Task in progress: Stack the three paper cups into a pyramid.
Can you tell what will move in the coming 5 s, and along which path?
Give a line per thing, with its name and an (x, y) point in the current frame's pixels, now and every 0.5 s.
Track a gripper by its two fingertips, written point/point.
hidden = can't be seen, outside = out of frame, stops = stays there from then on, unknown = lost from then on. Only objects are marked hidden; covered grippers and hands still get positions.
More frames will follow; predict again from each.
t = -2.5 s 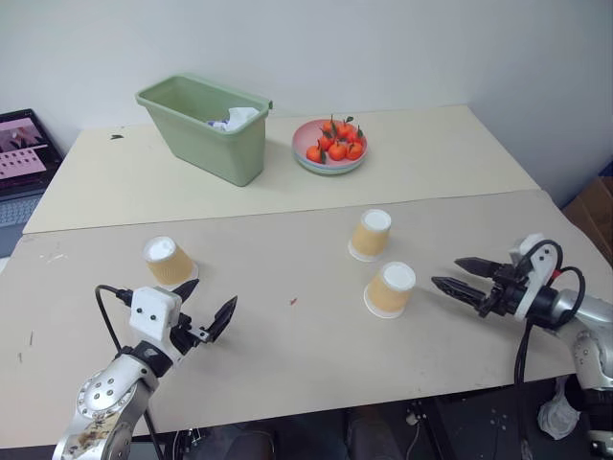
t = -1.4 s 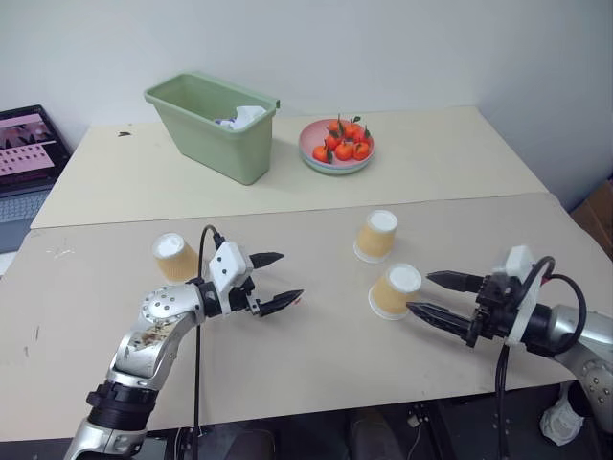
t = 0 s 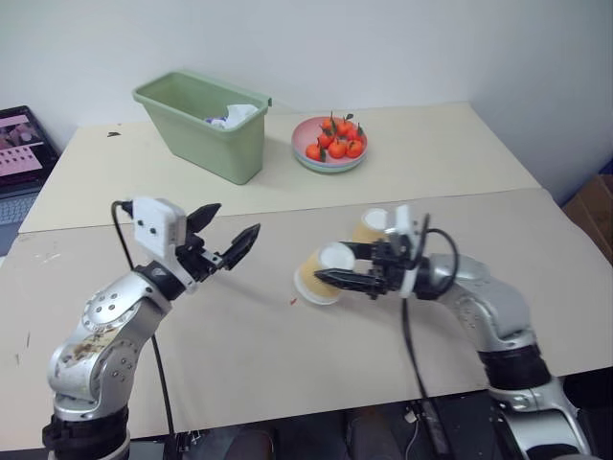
tan paper cup: (324, 273) (277, 272) (269, 278) stops
tan paper cup: (371, 235) (371, 235) (371, 235) (371, 235) (370, 232) (367, 226) (362, 221) (345, 274) (314, 275) stops
left gripper: (221, 204)/(260, 224) (195, 208)/(237, 223) (200, 210)/(241, 222) (236, 219)/(270, 241) (275, 234)/(300, 269) (274, 236)/(300, 268) (252, 232)/(283, 257) (214, 256)/(249, 277) (216, 253)/(252, 272) (220, 248)/(256, 267) (221, 242)/(257, 260)
right gripper: (330, 244)/(313, 273) (276, 246)/(261, 278) (280, 250)/(269, 282) (343, 241)/(329, 269) (397, 221)/(374, 245) (387, 204)/(364, 225) (374, 202)/(355, 220) (352, 249)/(343, 277) (321, 249)/(311, 279) (323, 250)/(312, 283) (337, 250)/(324, 283)

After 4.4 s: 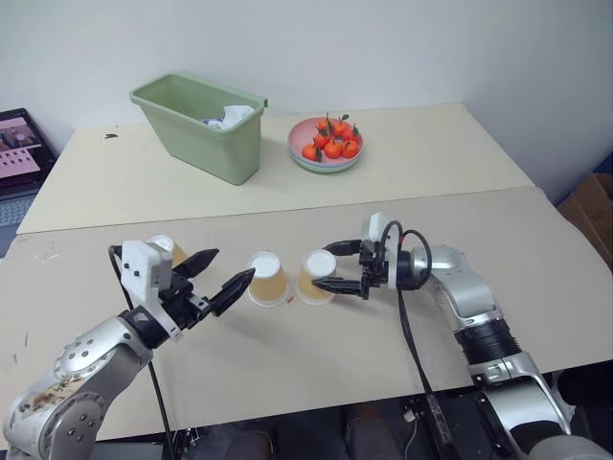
left gripper: (219, 249)/(255, 268) (223, 242)/(260, 261) (213, 241)/(248, 256) (211, 239)/(245, 251) (224, 242)/(256, 257) (236, 256)/(266, 281) (239, 251)/(270, 278) (241, 250)/(273, 275) (209, 227)/(244, 242) (152, 269)/(189, 265) (140, 260)/(177, 254)
right gripper: (322, 249)/(311, 282) (329, 252)/(317, 286) (365, 242)/(354, 272) (396, 232)/(383, 260) (389, 253)/(378, 275) (358, 280)/(353, 294) (341, 266)/(337, 281) (326, 265)/(322, 280) (376, 254)/(373, 268) (370, 231)/(366, 245) (363, 228)/(358, 243)

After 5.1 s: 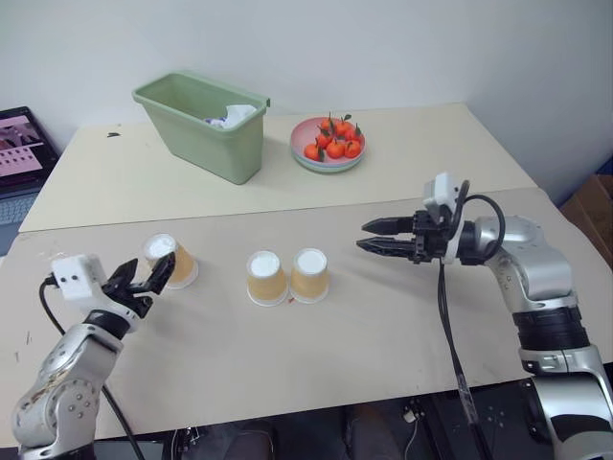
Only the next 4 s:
tan paper cup: (170, 262) (181, 258) (190, 255) (226, 218) (265, 218) (286, 235) (290, 233) (287, 244) (286, 246)
left gripper: (138, 258)/(174, 252) (158, 255)/(193, 254) (165, 244)/(203, 243) (210, 201)/(244, 216) (246, 199)/(276, 223) (271, 213)/(297, 238) (275, 211)/(301, 236) (275, 211)/(300, 245) (254, 189)/(280, 213)

